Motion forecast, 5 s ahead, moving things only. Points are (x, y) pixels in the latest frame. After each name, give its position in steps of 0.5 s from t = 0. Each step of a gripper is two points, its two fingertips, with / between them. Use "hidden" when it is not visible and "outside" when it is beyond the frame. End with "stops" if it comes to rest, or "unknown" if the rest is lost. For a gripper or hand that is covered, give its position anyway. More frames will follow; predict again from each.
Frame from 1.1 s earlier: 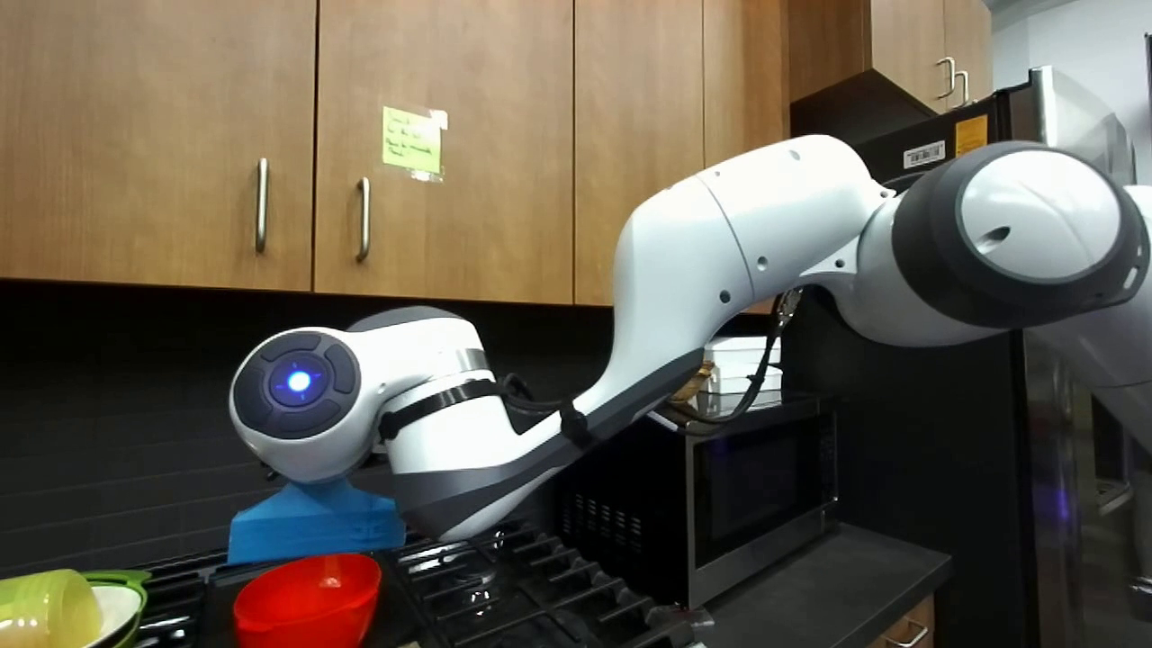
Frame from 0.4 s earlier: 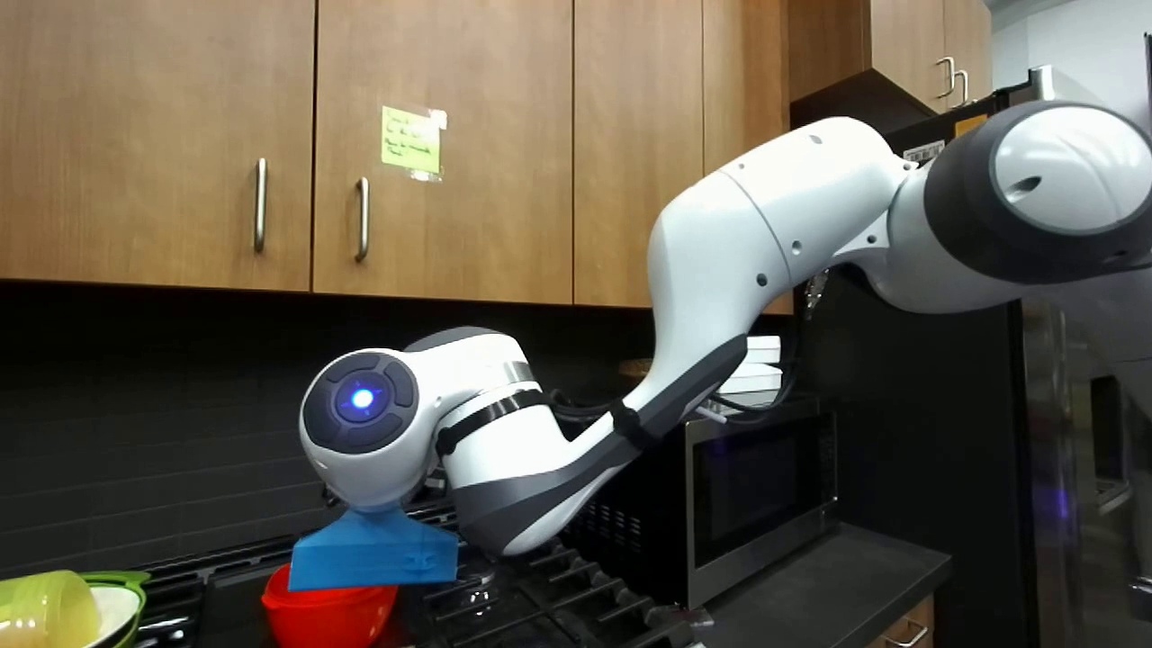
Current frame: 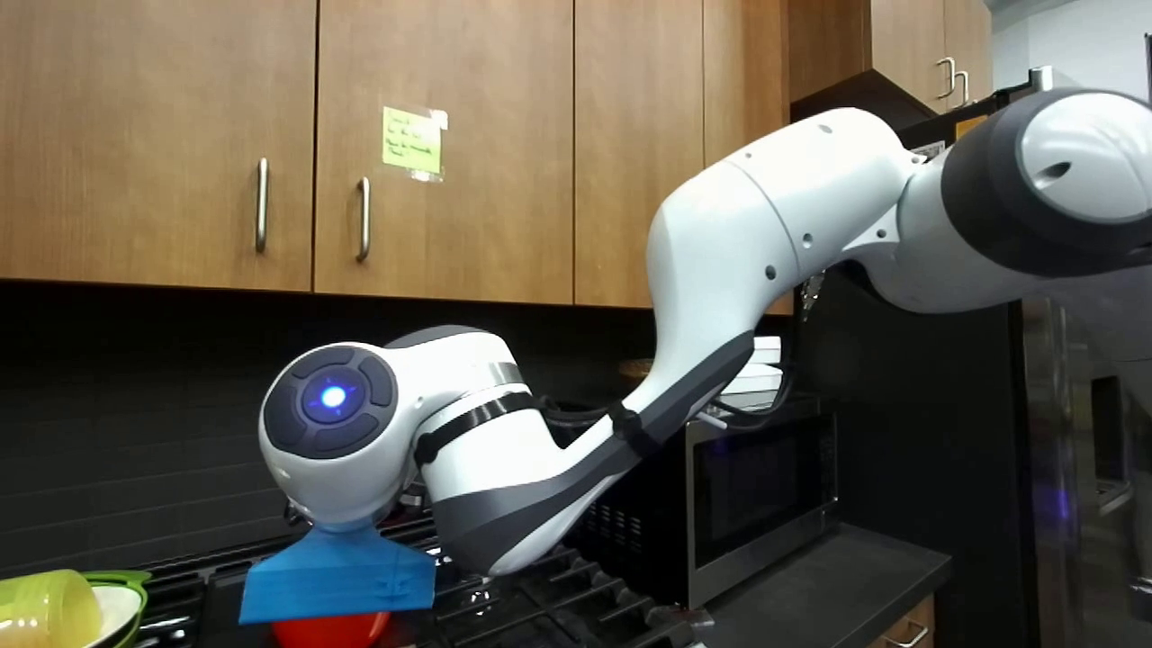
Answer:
gripper: (363, 520)/(358, 520) (342, 524)/(337, 524) (309, 529)/(304, 530) (329, 497)/(324, 498) (356, 493)/(351, 493) (360, 519)/(334, 519) stops

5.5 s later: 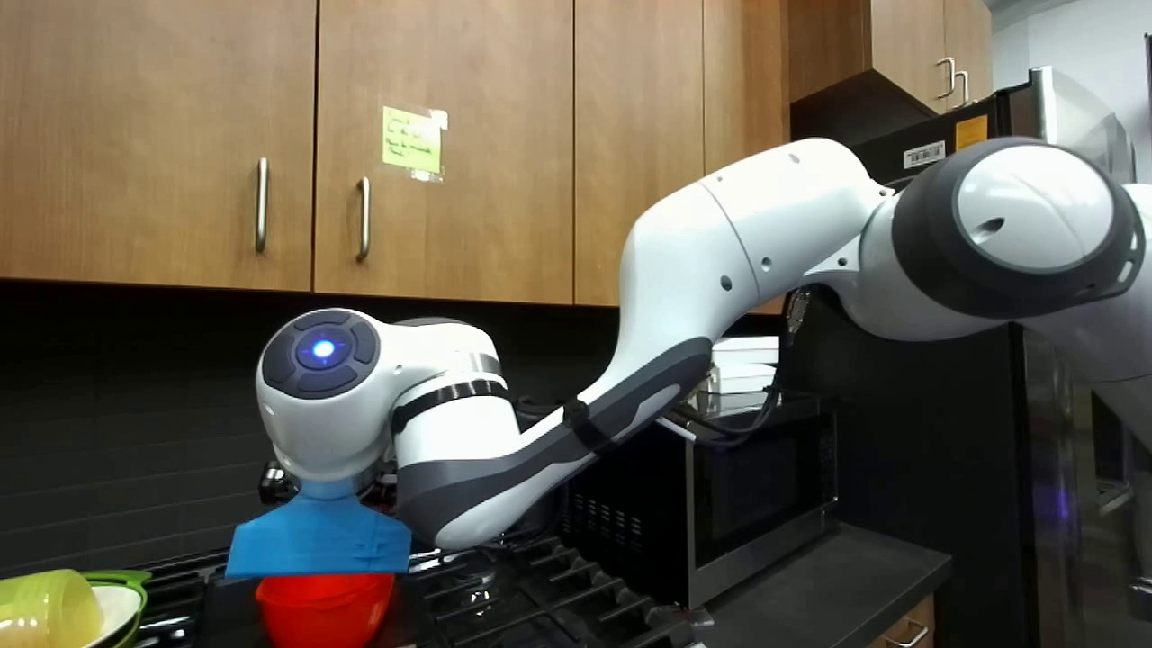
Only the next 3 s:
clear plastic utensil: hidden hidden hidden (333, 562) (324, 597) stops
gripper: (381, 506)/(304, 506) (373, 487)/(294, 481) (367, 455)/(288, 443) (366, 448)/(288, 434) (363, 432)/(285, 416) (362, 428)/(285, 411) (351, 383)/(273, 360)

